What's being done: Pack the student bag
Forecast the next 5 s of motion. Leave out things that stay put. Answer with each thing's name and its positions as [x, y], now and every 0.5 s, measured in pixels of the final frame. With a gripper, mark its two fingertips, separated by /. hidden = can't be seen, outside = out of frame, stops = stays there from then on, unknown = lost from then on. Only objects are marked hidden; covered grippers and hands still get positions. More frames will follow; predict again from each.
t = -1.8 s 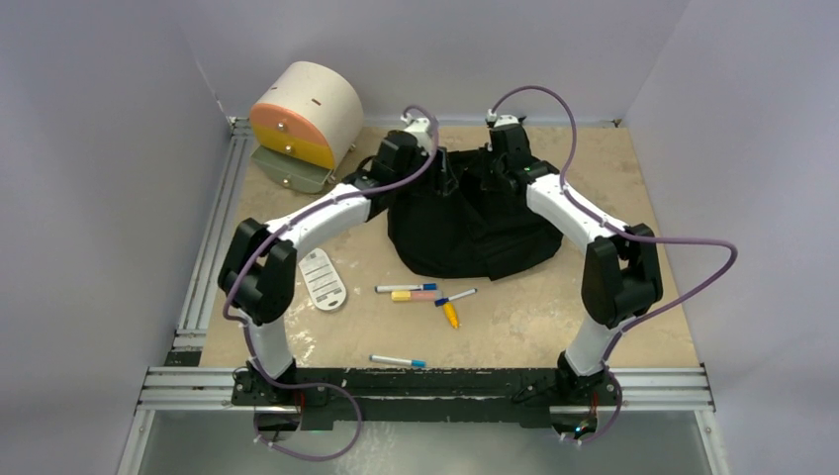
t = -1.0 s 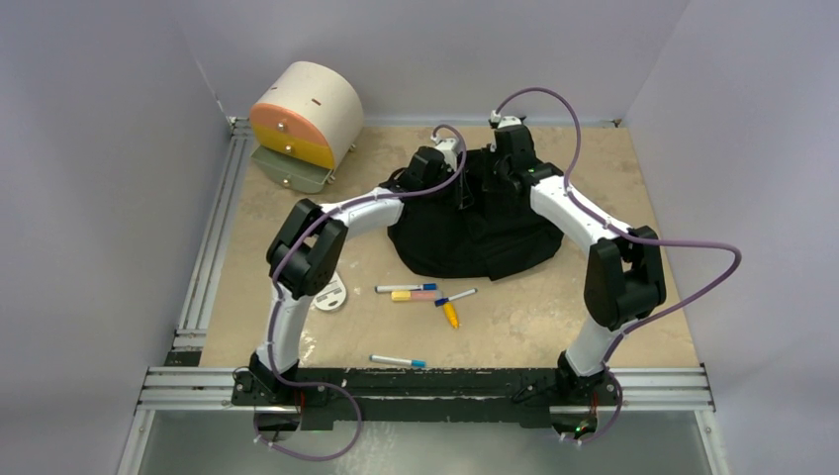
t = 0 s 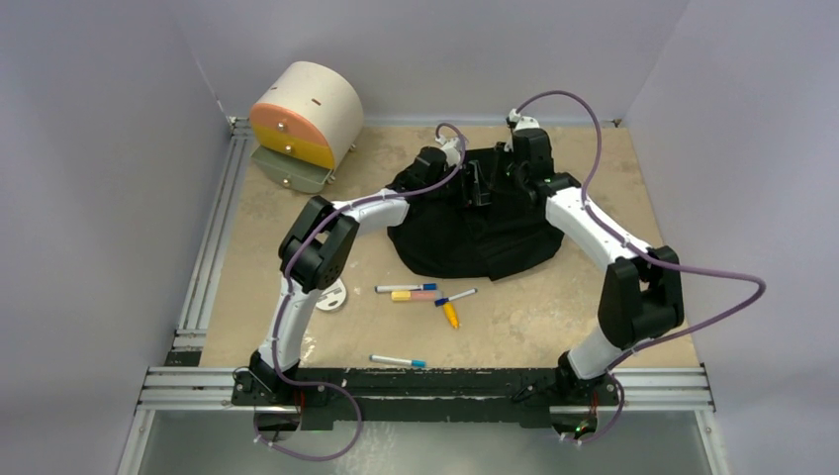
robot's left gripper: [479, 201]/[498, 200] [479, 201]/[498, 199] [478, 201]/[490, 200] [468, 193]/[480, 194] [454, 188]/[463, 189] [449, 197]/[464, 198] [453, 200]/[468, 200] [449, 202]/[464, 202] [413, 210]/[434, 214] [400, 269]/[424, 274] [433, 306]/[459, 301]
robot's right gripper: [487, 176]/[493, 177] [495, 175]/[512, 177] [496, 175]/[513, 177] [493, 178]/[514, 181] [482, 183]/[512, 181] [474, 196]/[504, 191] [494, 191]/[510, 189] [498, 186]/[498, 186] stops

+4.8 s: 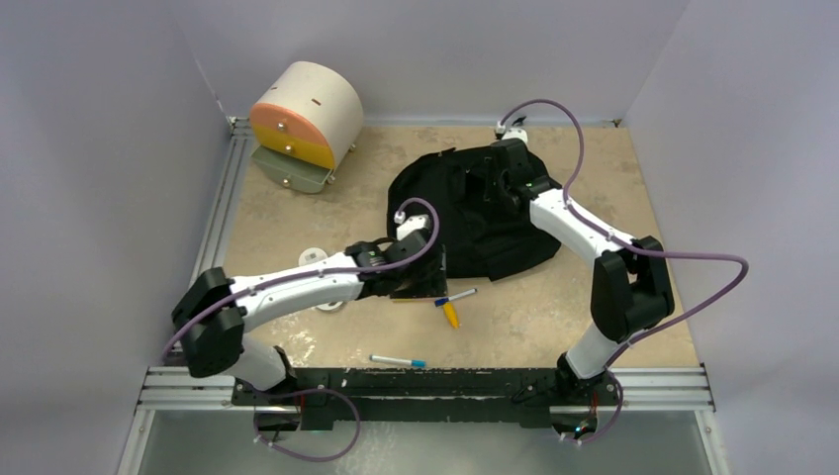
short orange highlighter: [450, 312] [449, 313] [448, 313] [446, 312] [451, 283] [458, 221] [477, 202] [489, 202] stops
robot's left gripper: [415, 291]/[445, 289] [436, 314]/[457, 309] [440, 314]/[457, 309] [439, 310]/[449, 308] [446, 278]/[454, 276] [445, 207]/[453, 205] [475, 196]/[482, 194] [474, 197]/[497, 192] [454, 192]/[480, 192] [409, 250]/[433, 257] [405, 336]/[431, 343]

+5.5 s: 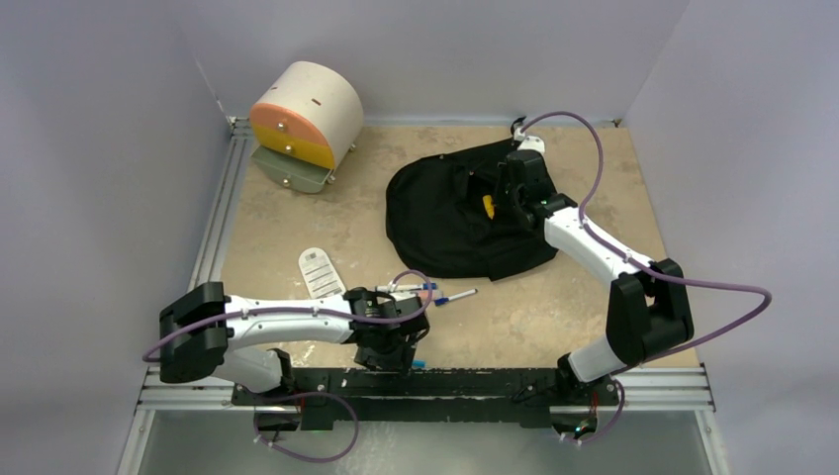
white marker with light blue cap: [397, 361] hidden hidden hidden [399, 336] [399, 336] [399, 336] [387, 336] [408, 280] [451, 220] [474, 201]
robot's left gripper: [377, 367]/[404, 374] [389, 367]/[417, 373] [392, 352]/[420, 358] [392, 335]/[420, 340] [384, 347]/[415, 341] [390, 341]/[420, 328] [391, 338]/[408, 331] [393, 337]/[397, 336] [405, 299]/[409, 299] [458, 221]/[461, 221] [474, 205]/[476, 205]

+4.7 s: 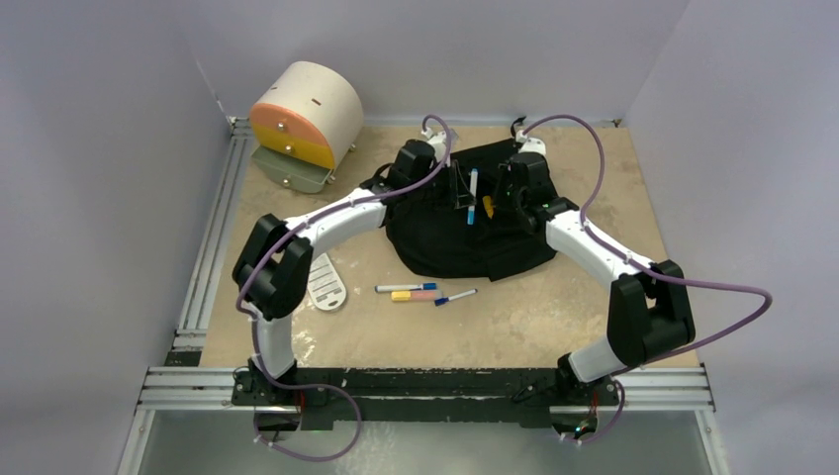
white marker with light blue cap: [472, 197] [476, 204] [478, 201] [481, 199] [482, 197] hidden hidden [492, 201] stops
robot's left gripper: [472, 202]/[475, 202] [475, 209]/[478, 209] [475, 211]/[477, 210] [479, 200]/[481, 199] [485, 193]/[487, 191] [482, 199]/[496, 191] [462, 197]/[478, 195] [443, 278]/[457, 287] [460, 280]/[473, 293] [459, 285]/[469, 298] [457, 291]/[464, 302]

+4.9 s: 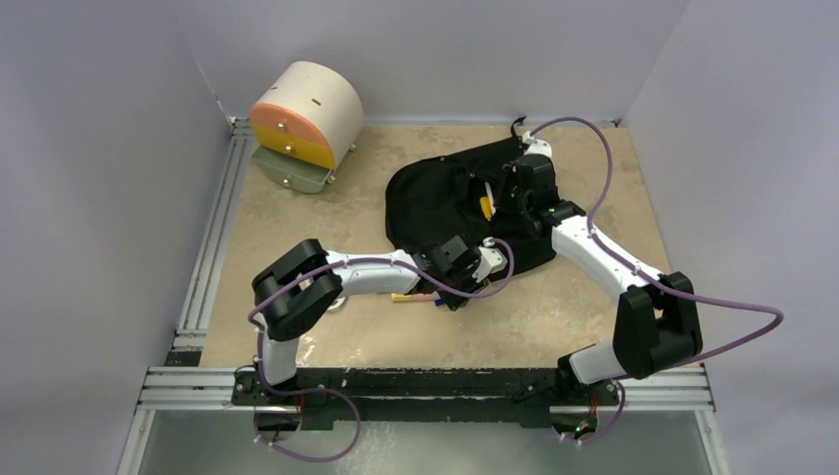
thin white pen with dark blue cap: [456, 297] [456, 297] [453, 267] [452, 238] [469, 209] [476, 204] [480, 206] [486, 202] hidden hidden hidden
robot's left gripper: [457, 292]/[464, 303] [457, 293]/[460, 297] [461, 288]/[463, 291] [451, 232]/[454, 233] [468, 207]/[471, 207] [477, 202]/[480, 201] [480, 202]/[483, 201] [489, 193]/[492, 193] [490, 196]/[498, 193] [478, 200]/[487, 198] [446, 206]/[454, 207]

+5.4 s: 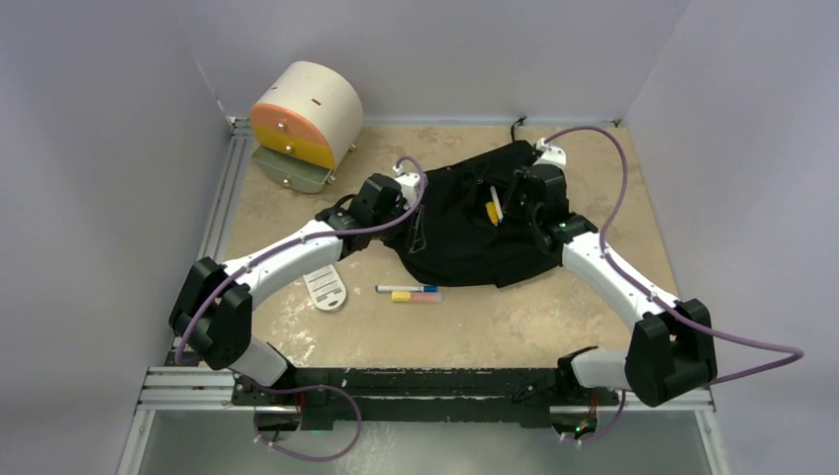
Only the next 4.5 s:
robot's left gripper: [416, 241]/[424, 244] [420, 268]/[426, 273] [413, 291]/[424, 299] [411, 292]/[422, 301] [412, 285]/[426, 299] [416, 285]/[429, 298] [422, 293]/[434, 307] [421, 298]/[433, 312] [422, 297]/[434, 312] [419, 304]/[431, 318]

